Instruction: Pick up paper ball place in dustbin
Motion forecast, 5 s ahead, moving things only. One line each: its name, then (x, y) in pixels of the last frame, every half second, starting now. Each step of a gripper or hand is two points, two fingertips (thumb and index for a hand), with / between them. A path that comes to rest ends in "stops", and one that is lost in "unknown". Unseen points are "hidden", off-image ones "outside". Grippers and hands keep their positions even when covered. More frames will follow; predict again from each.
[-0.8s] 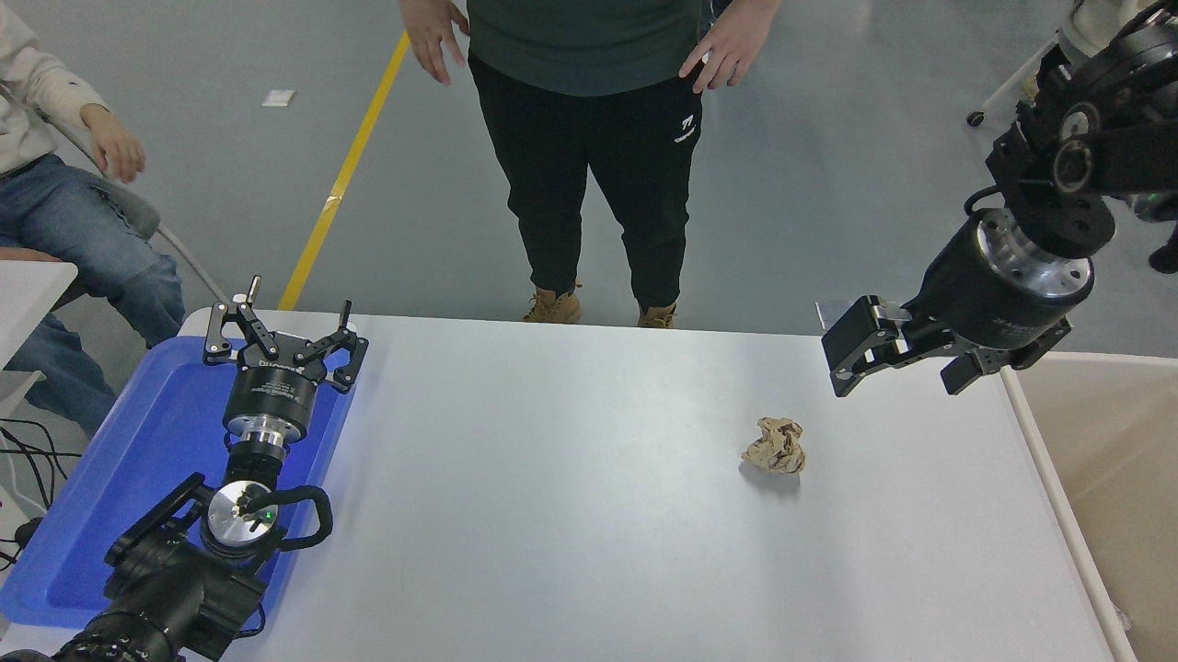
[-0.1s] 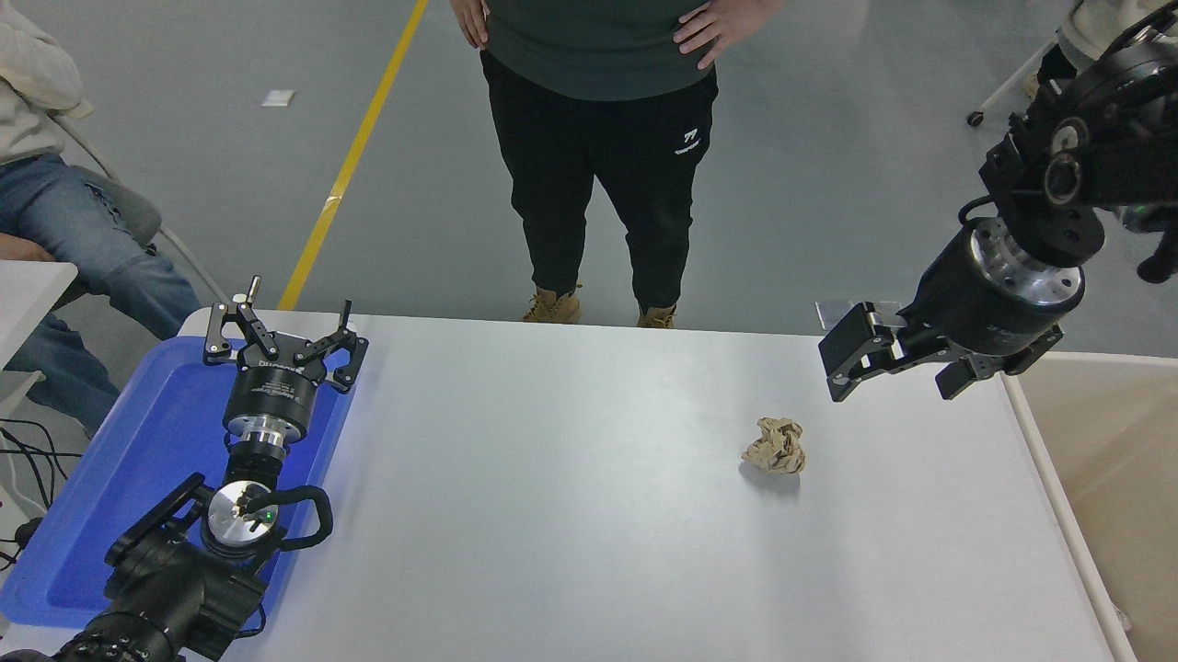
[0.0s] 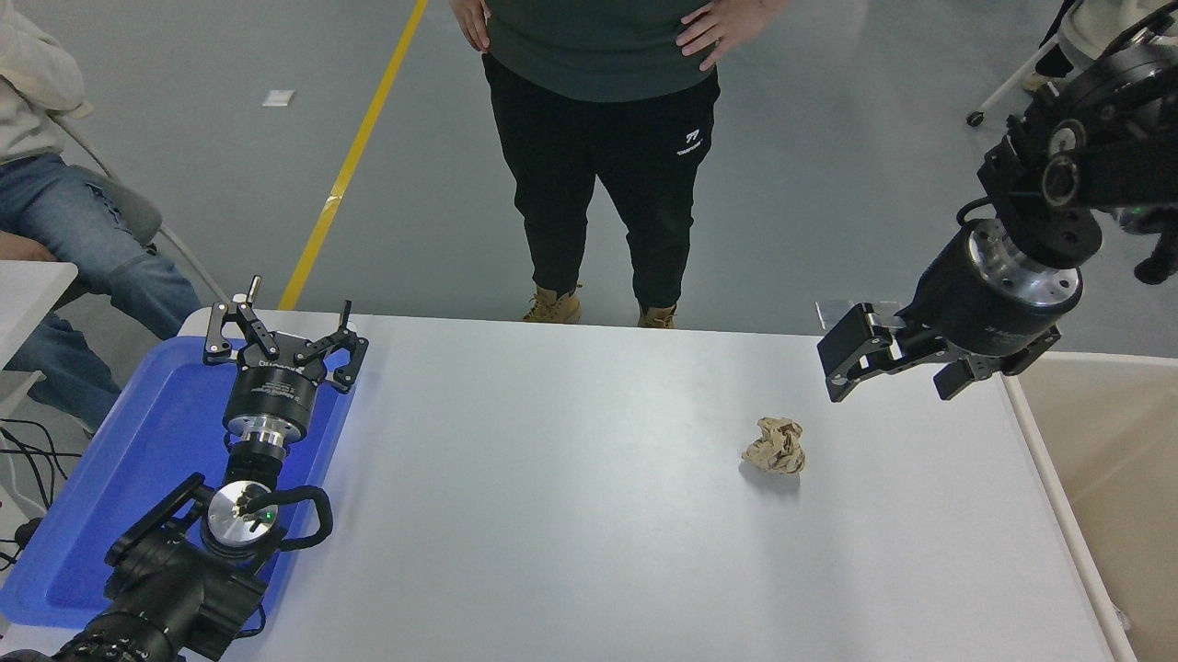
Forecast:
crumpled brown paper ball: (775, 447) (775, 447) (775, 447) (775, 447) (775, 447) (775, 447) (773, 448) (796, 422) (844, 372) (903, 325) (950, 305)
human hand on the left: (490, 22)/(486, 50) (490, 107)/(471, 124) (497, 112)/(484, 130) (511, 118)/(503, 136) stops
human hand on the right: (683, 20)/(677, 42) (694, 17)/(690, 39) (704, 11)/(701, 33) stops
robot's right gripper: (840, 390)/(939, 388) (818, 369)/(911, 370) (770, 363)/(848, 364) (729, 393)/(798, 393) (744, 409)/(809, 401) (744, 429)/(806, 422) (768, 439)/(778, 437) (775, 436)/(775, 436) (843, 357)/(843, 357) (899, 304)/(899, 304) (936, 282)/(936, 282)

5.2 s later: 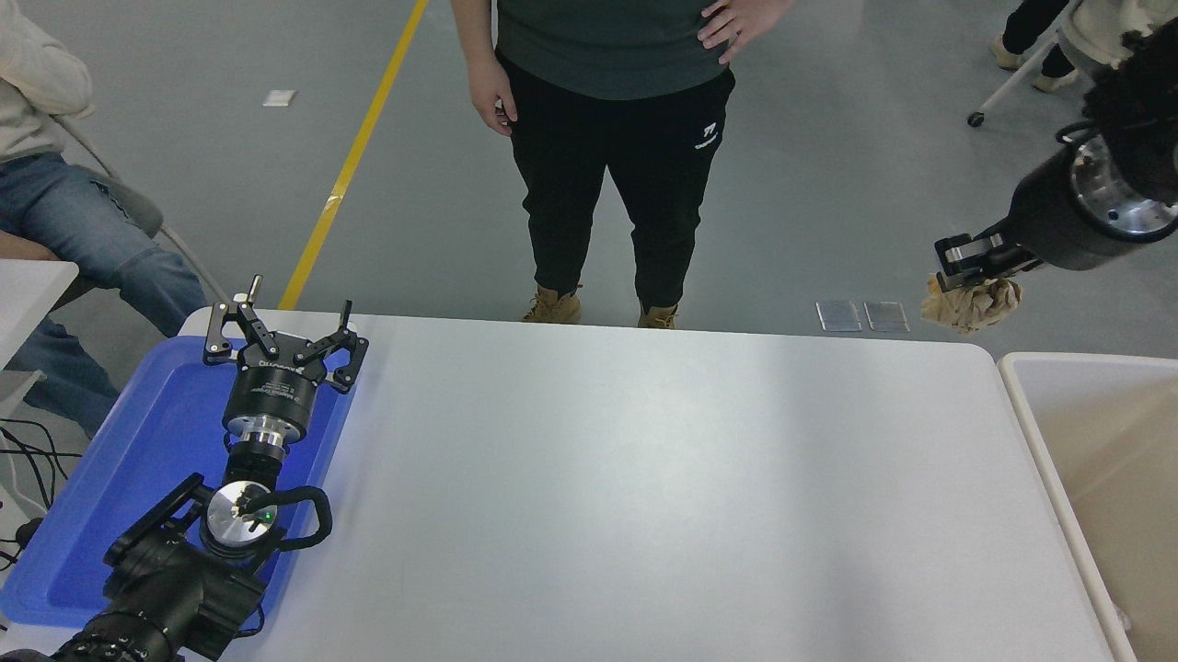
crumpled brown paper ball: (970, 300) (1123, 292) hidden hidden (1169, 469) (1161, 484) hidden hidden hidden hidden hidden
human hand on the left: (515, 120)/(508, 134) (517, 121)/(510, 138) (526, 126)/(519, 143) (553, 127)/(544, 143) (572, 127)/(565, 143) (570, 128)/(562, 144) (563, 130)/(554, 147) (577, 138)/(568, 155) stops
human hand on the right: (703, 13)/(699, 35) (709, 13)/(705, 37) (727, 16)/(722, 38) (758, 17)/(754, 39) (786, 23)/(780, 45) (783, 28)/(778, 49) (773, 26)/(768, 47) (784, 24)/(780, 45) (796, 27)/(791, 48) (788, 34)/(780, 51) (790, 35)/(780, 48)
robot's right gripper: (972, 279)/(972, 279) (1119, 274)/(1119, 274) outside outside outside (1131, 464)/outside (1120, 440)/outside (1016, 322)/(1054, 375) (921, 234)/(896, 300) (861, 249)/(807, 305) (865, 280)/(807, 331)

